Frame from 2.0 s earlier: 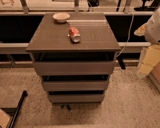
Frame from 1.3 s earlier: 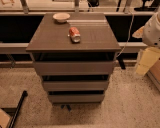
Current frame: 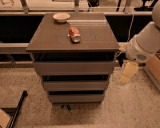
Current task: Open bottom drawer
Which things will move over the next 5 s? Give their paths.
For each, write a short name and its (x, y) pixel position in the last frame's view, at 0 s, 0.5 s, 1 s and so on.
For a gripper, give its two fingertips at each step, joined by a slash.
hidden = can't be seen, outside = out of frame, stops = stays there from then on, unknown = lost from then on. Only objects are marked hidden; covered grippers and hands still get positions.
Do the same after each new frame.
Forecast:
robot gripper with yellow fingers: (120, 49)/(121, 84) (111, 57)/(113, 92) (107, 61)/(107, 95) (106, 62)/(103, 95) (103, 64)/(99, 95) (100, 66)/(96, 95) (96, 67)/(93, 95) (93, 74)/(90, 101) (92, 82)/(90, 106) (91, 83)/(88, 107) (89, 87)/(87, 110)

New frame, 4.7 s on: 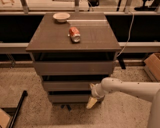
grey cabinet drawer: (76, 97) (76, 97) (76, 97) (76, 97) (76, 97) (76, 97) (76, 97) (76, 97) (76, 99) (76, 101) (76, 101)
robot gripper with yellow fingers: (90, 84)/(88, 108) (89, 88)/(87, 111) (89, 92)/(88, 113) (89, 94)/(88, 115) (90, 95)/(88, 114) (90, 94)/(88, 111) (90, 92)/(87, 110) (89, 92)/(86, 108) (87, 98)/(85, 108) (85, 106)/(84, 109) (83, 112)/(84, 113)

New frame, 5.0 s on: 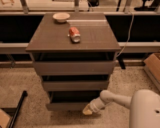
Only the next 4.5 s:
grey cabinet drawer: (76, 101) (76, 101) (76, 101) (76, 101) (76, 101) (76, 101) (76, 102) (76, 105) (76, 108) (76, 111)
robot gripper with yellow fingers: (83, 112)/(84, 113) (82, 111)/(83, 113) (84, 106)/(83, 112) (86, 99)/(85, 112) (88, 97)/(86, 114) (88, 99)/(85, 115) (87, 103)/(85, 113) (86, 108)/(86, 114) (86, 113)/(86, 120) (86, 118)/(86, 124)

